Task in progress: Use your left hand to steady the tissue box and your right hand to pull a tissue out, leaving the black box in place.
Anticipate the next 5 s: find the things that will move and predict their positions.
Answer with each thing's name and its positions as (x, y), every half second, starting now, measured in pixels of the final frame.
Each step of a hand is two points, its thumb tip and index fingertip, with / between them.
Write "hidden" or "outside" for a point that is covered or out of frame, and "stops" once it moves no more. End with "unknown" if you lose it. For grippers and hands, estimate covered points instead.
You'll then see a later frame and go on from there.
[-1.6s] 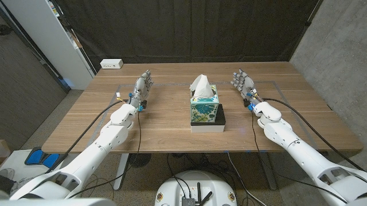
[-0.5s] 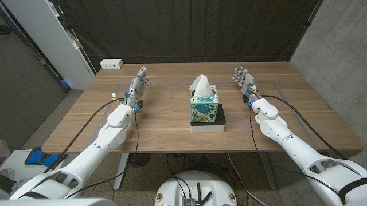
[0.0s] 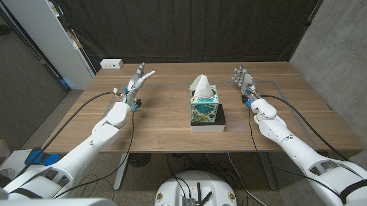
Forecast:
left robot hand: (154, 72)/(143, 64) (156, 74)/(144, 64) (158, 77)/(144, 65) (159, 80)/(144, 66) (160, 83)/(144, 69) (160, 86)/(144, 72) (159, 89)/(143, 74) (159, 92)/(142, 76) (159, 95)/(143, 79) (161, 99)/(145, 82) (163, 103)/(147, 85)

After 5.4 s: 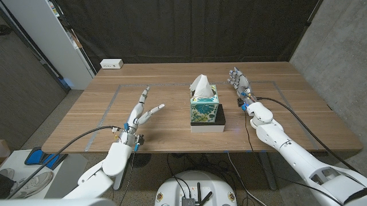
left robot hand: (164, 105)/(149, 87) (165, 106)/(150, 88) (169, 107)/(156, 86) (176, 109)/(165, 86) (182, 111)/(173, 87) (187, 111)/(180, 87) (192, 112)/(186, 87) (196, 112)/(192, 87) (201, 111)/(197, 90) (202, 109)/(199, 92) (202, 107)/(198, 91)
right robot hand: (235, 68)/(231, 71) (235, 68)/(231, 71) (236, 68)/(231, 72) (238, 68)/(233, 72) (239, 69)/(235, 71) (241, 68)/(236, 71) (243, 68)/(238, 71) (245, 68)/(240, 71) stops

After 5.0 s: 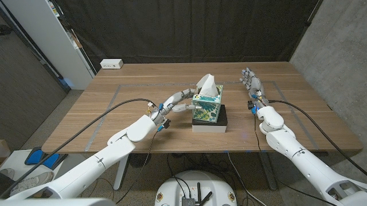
floral tissue box: (208, 103) (207, 100) (205, 92) (202, 86) stops
left robot hand: (202, 107)/(198, 91) (201, 104)/(197, 88) (200, 97)/(195, 82) (198, 92)/(193, 77) stops
right robot hand: (247, 68)/(243, 71) (247, 68)/(243, 70) (247, 68)/(243, 70) (247, 68)/(243, 70) (248, 68)/(244, 71) (249, 69)/(245, 72) (251, 70)/(247, 73) (254, 73)/(250, 76) (256, 76)/(252, 78) (258, 79)/(253, 81) (260, 82)/(256, 84)

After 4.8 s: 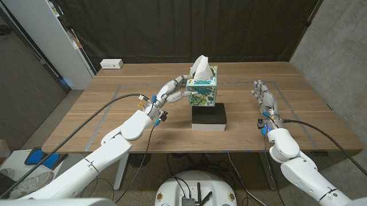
right robot hand: (259, 81)/(255, 82) (262, 84)/(257, 85) (265, 87)/(261, 88) (267, 89)/(262, 90) (268, 88)/(262, 89) (270, 86)/(262, 88) (272, 82)/(263, 84) (275, 78)/(264, 81) (280, 73)/(268, 77) (284, 69)/(270, 73) (286, 65)/(273, 69)

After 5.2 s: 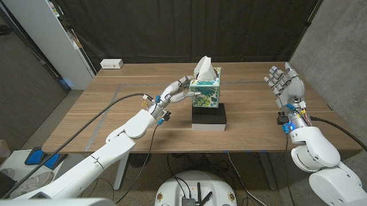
right robot hand: (287, 63)/(274, 68) (288, 60)/(275, 64) (286, 57)/(275, 62) (279, 54)/(272, 58) (272, 57)/(271, 54) (266, 59)/(272, 50) (263, 60)/(273, 48) (262, 60)/(274, 47) (259, 61)/(272, 46) (255, 61)/(267, 47) (251, 61)/(263, 46)

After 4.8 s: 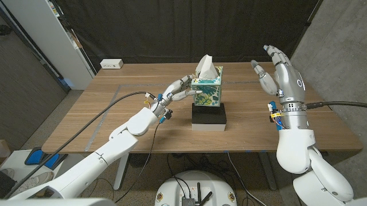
right robot hand: (253, 61)/(265, 46) (247, 61)/(259, 46) (241, 62)/(252, 47) (235, 63)/(245, 48) (227, 63)/(237, 48) (219, 62)/(228, 48) (211, 61)/(219, 47) (208, 60)/(215, 49) (209, 60)/(216, 52) (211, 60)/(218, 54) (212, 62)/(219, 58)

